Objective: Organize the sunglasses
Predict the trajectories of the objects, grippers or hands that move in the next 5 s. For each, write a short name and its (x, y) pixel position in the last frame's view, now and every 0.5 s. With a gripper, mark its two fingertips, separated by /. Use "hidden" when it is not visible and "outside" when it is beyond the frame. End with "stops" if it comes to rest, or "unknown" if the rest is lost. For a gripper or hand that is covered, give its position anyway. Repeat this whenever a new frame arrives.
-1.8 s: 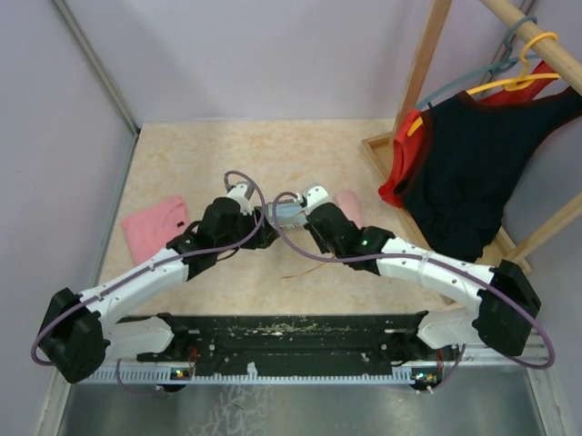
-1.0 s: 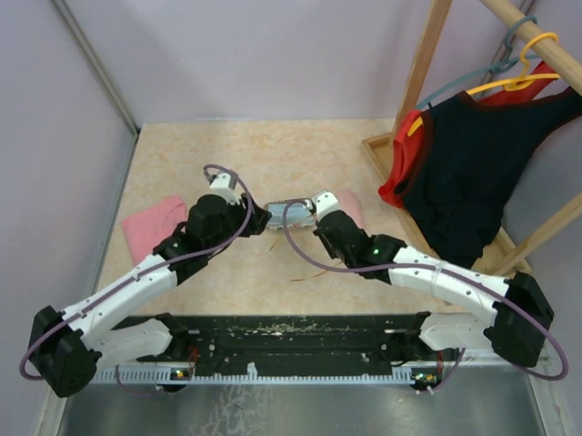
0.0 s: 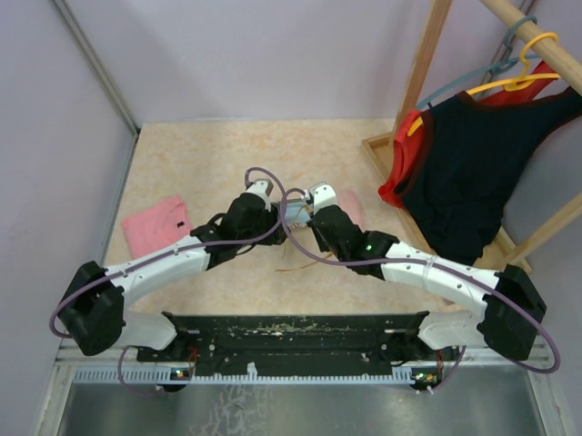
orange sunglasses: (311, 237) (308, 234) (311, 227) (335, 194) (335, 191) (325, 210) (319, 216) (323, 217) (343, 219) (349, 221) (351, 223)
robot's left gripper: (277, 230)/(289, 231) (288, 227)/(300, 228) (287, 226)/(300, 227) (278, 218)/(289, 222) (288, 236)/(298, 240) (287, 222)/(298, 226) (294, 213)/(305, 218) (275, 212)/(288, 214) (258, 235)/(270, 234) (263, 246)/(272, 245) (262, 231)/(271, 230)
robot's right gripper: (319, 229)/(320, 228) (312, 229)/(313, 229) (312, 228)/(313, 228) (349, 195)/(350, 194) (338, 186)/(339, 186) (332, 209)/(332, 209) (315, 216)/(316, 216) (340, 217)/(341, 217) (352, 218)/(353, 218) stops

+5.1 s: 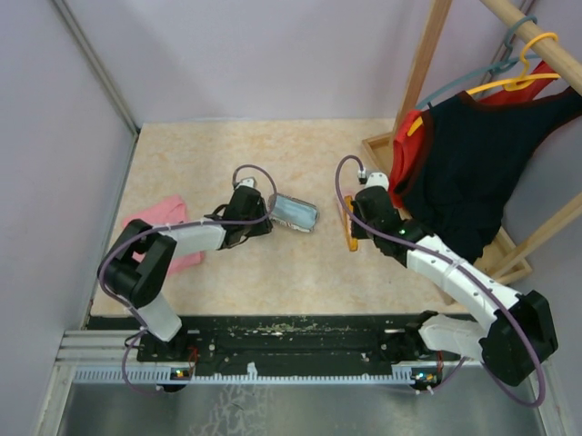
orange sunglasses: (351, 223) (351, 230) (338, 227) (323, 218) (307, 209) (298, 203) (300, 203) (301, 207) stops
robot's left gripper: (261, 226)/(270, 225) (263, 213)/(272, 211) (263, 215)/(273, 213) (262, 219)/(272, 216) (266, 218)/(276, 216) (268, 218)/(278, 216) (273, 216)/(282, 214) stops
robot's right gripper: (354, 223)/(355, 223) (354, 229)/(355, 229) (342, 227)/(343, 227) (306, 198)/(306, 198) (298, 201)/(299, 201) (300, 204)/(301, 204) (301, 203)/(302, 203) (303, 206)/(303, 206) stops

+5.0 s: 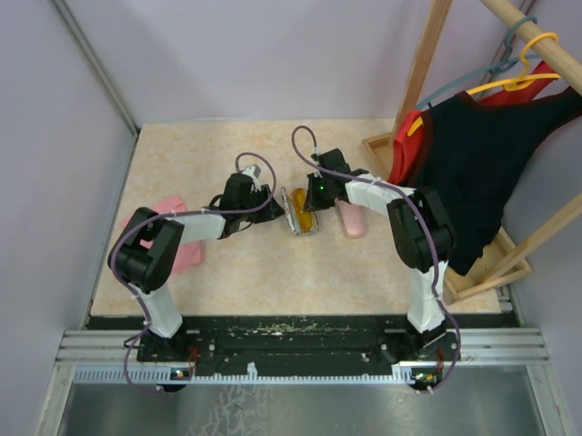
robot's right gripper: (305, 209)/(306, 209) (304, 210)/(308, 210) (312, 203)/(318, 202) (313, 204)/(318, 203) (312, 210)/(318, 209) (312, 211)/(318, 210) (310, 213)/(317, 211) (308, 213)/(316, 211) (308, 213)/(315, 211) (312, 207)/(320, 206) (318, 214)/(323, 214)

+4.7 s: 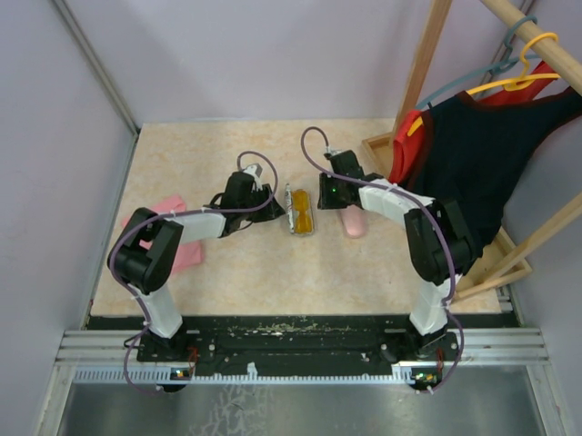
robot's left gripper: (275, 213)/(284, 212) (278, 212)/(287, 211) (282, 203)/(290, 202) (285, 203)/(292, 201) (284, 206)/(291, 205) (286, 206)/(290, 205) (291, 205)/(296, 204) (296, 205)/(301, 205) (298, 212)/(303, 211) (275, 186)/(288, 186) (219, 165)/(249, 170)
robot's right gripper: (318, 207)/(325, 206) (314, 212)/(319, 212) (311, 213)/(315, 213) (310, 213)/(314, 213) (310, 213)/(314, 213) (310, 213)/(313, 214) (310, 214)/(313, 214) (310, 214)/(313, 214) (308, 214)/(312, 214) (318, 193)/(330, 192) (339, 175)/(366, 168)

